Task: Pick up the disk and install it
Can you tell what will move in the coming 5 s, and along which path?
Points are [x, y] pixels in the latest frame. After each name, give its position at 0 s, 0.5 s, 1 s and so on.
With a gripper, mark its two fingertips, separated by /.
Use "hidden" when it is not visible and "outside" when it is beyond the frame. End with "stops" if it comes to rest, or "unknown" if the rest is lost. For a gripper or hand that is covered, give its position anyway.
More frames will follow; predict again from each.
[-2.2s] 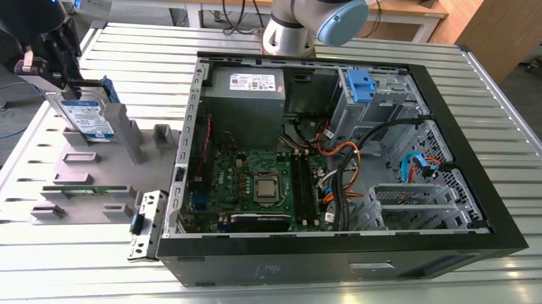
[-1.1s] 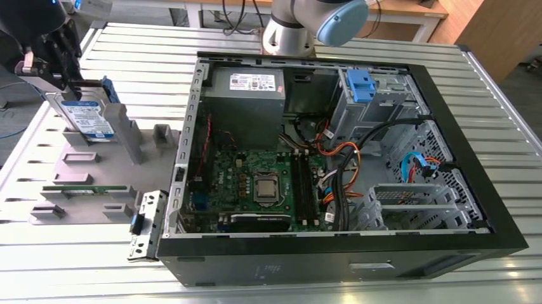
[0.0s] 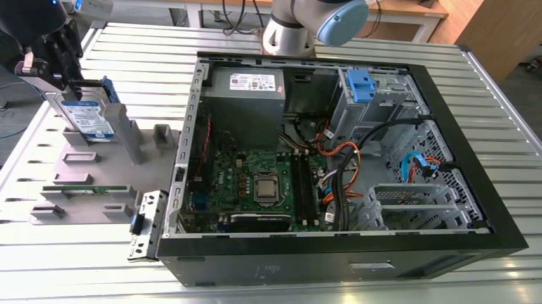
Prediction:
hard disk in blue caddy: [91, 112] [91, 112] [90, 112] [90, 111] [89, 111] [88, 110] [88, 108] [87, 107] [87, 107] [85, 105] [84, 102]
gripper: [82, 88]/[75, 100] [81, 89]/[76, 99] [81, 89]/[76, 99] [81, 88]/[76, 99] [80, 86]/[75, 97] [78, 83]/[72, 93] [78, 83]/[72, 93] [78, 82]/[72, 93] [78, 82]/[72, 92] [77, 81]/[71, 91] [74, 77]/[69, 88]

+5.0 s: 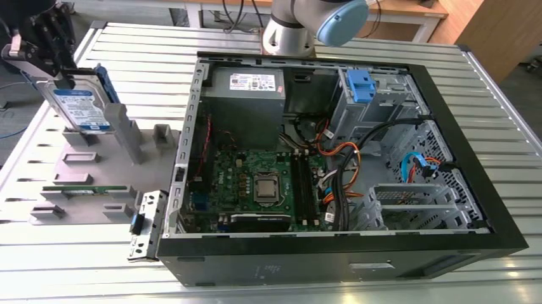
hard disk in blue caddy: [84, 102] [82, 99] [80, 96] [77, 92] [76, 90] [75, 89] [75, 87] [72, 84] [70, 80] [68, 76] [67, 75]
gripper: [74, 77]/[69, 88] [72, 73]/[66, 84] [69, 69]/[63, 79] [67, 65]/[61, 76] [65, 62]/[59, 73] [65, 62]/[59, 72] [64, 60]/[58, 71] [62, 56]/[55, 67] [59, 52]/[52, 62] [56, 47]/[49, 57] [55, 45]/[48, 55]

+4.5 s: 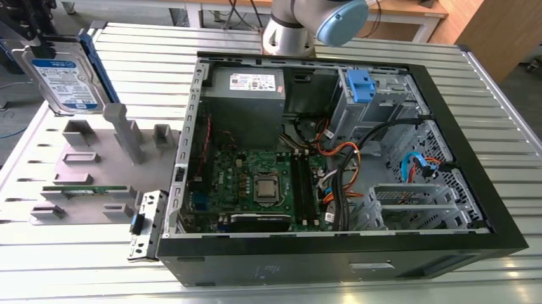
hard disk in blue caddy: [68, 76] [67, 75] [66, 73] [65, 72] [64, 70] [64, 69] [64, 69] [64, 68] stops
gripper: [56, 47]/[49, 57] [55, 45]/[48, 55] [55, 45]/[47, 55] [53, 42]/[46, 53] [52, 40]/[44, 51] [51, 39]/[44, 49] [51, 38]/[43, 49] [50, 37]/[43, 48] [49, 36]/[42, 46] stops

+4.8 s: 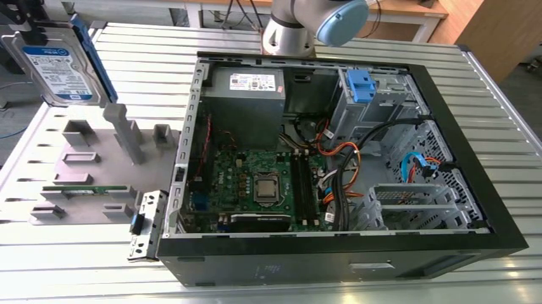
hard disk in blue caddy: [62, 65] [61, 64] [60, 63] [59, 62] [58, 59] [57, 56] [55, 54] [54, 51] [52, 48] [50, 45] [48, 41]
gripper: [48, 34]/[40, 44] [48, 33]/[40, 43] [47, 32]/[39, 42] [45, 29]/[37, 40] [44, 27]/[36, 37] [42, 24]/[34, 34] [40, 21]/[32, 31] [38, 17]/[29, 27] [35, 13]/[26, 23] [33, 9]/[24, 19] [30, 4]/[20, 14]

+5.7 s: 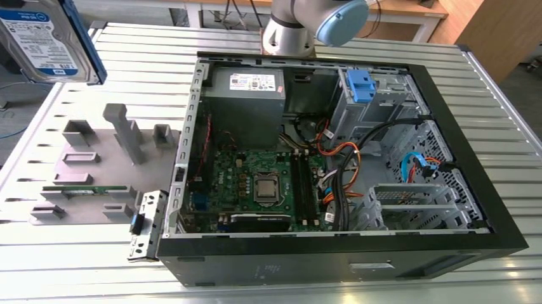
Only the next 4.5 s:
hard disk in blue caddy: [45, 35] [43, 30] [41, 26] [39, 22] [37, 18] [35, 15] [34, 13] [34, 13] [33, 11] [31, 8]
gripper: outside/[15, 6] outside/[11, 0] outside outside outside outside outside outside outside outside

